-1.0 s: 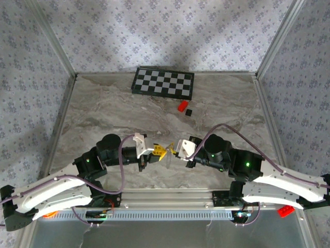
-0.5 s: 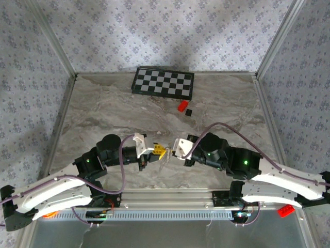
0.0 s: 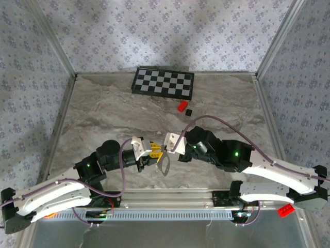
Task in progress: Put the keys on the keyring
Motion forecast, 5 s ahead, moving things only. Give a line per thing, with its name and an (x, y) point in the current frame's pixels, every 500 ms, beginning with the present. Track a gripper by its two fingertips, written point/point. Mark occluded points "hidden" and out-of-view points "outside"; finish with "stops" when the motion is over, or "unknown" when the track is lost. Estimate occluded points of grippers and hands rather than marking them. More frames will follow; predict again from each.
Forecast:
flat metal keyring holder: (163, 163) (176, 142) (177, 136) (174, 130) (168, 124) (168, 128) (168, 137) (167, 141) (168, 144) stops
robot's left gripper: (160, 147)/(162, 152) (151, 139)/(158, 150) (145, 137)/(158, 154) (142, 140)/(155, 156) (139, 142)/(152, 157) (137, 142)/(150, 157) (137, 142)/(150, 157) (136, 142)/(150, 156) (137, 142)/(151, 155) (133, 138)/(149, 150) (122, 136)/(140, 143)
robot's right gripper: (170, 142)/(170, 141) (180, 130)/(181, 130) (180, 126)/(181, 126) (175, 123)/(176, 122) (169, 121)/(170, 121) (170, 126)/(170, 126) (174, 136)/(174, 136) (177, 147)/(178, 147) (181, 158)/(181, 157) (181, 164)/(181, 163) (179, 166)/(181, 164)

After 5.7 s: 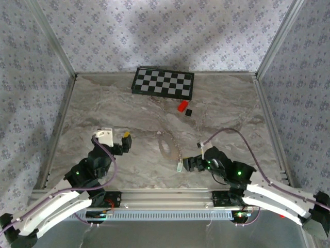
robot's left gripper: (105, 132)/(126, 133) (103, 129)/(123, 133) (92, 132)/(112, 132) (89, 136)/(109, 135) (84, 136)/(104, 134) (86, 133)/(105, 131) (90, 123)/(109, 121) (92, 121)/(110, 119) (88, 122)/(106, 119) stops
robot's right gripper: (185, 158)/(200, 152) (203, 144)/(222, 142) (215, 137)/(235, 136) (218, 138)/(239, 136) (224, 137)/(244, 138) (221, 133)/(240, 134) (220, 123)/(238, 123) (223, 116)/(240, 118) stops

